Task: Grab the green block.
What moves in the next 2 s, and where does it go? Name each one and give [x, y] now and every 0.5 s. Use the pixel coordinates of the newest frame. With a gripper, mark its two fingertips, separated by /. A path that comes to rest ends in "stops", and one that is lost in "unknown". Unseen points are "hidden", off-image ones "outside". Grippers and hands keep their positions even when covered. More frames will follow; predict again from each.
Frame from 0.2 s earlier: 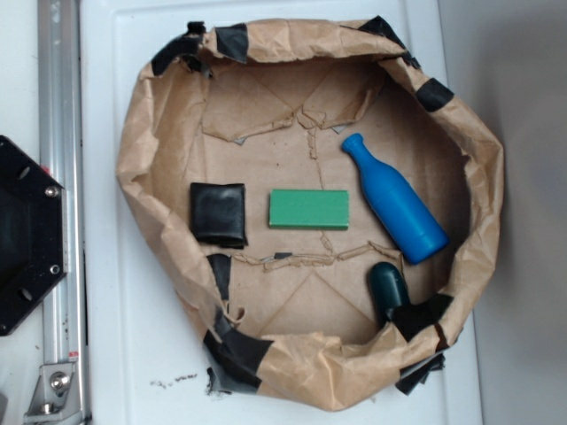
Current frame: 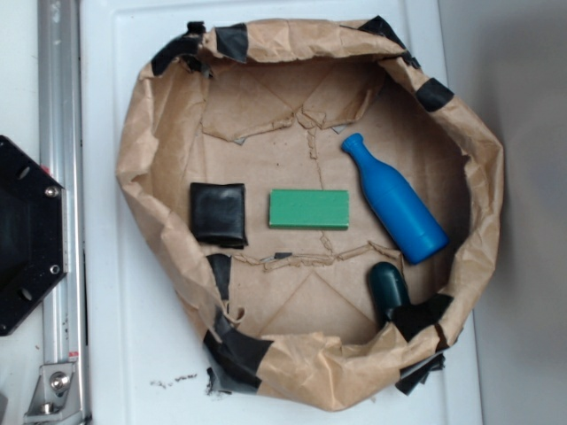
black robot gripper: outside outside [239, 252]/[251, 133] [282, 248]/[296, 145] [303, 237]/[319, 155]

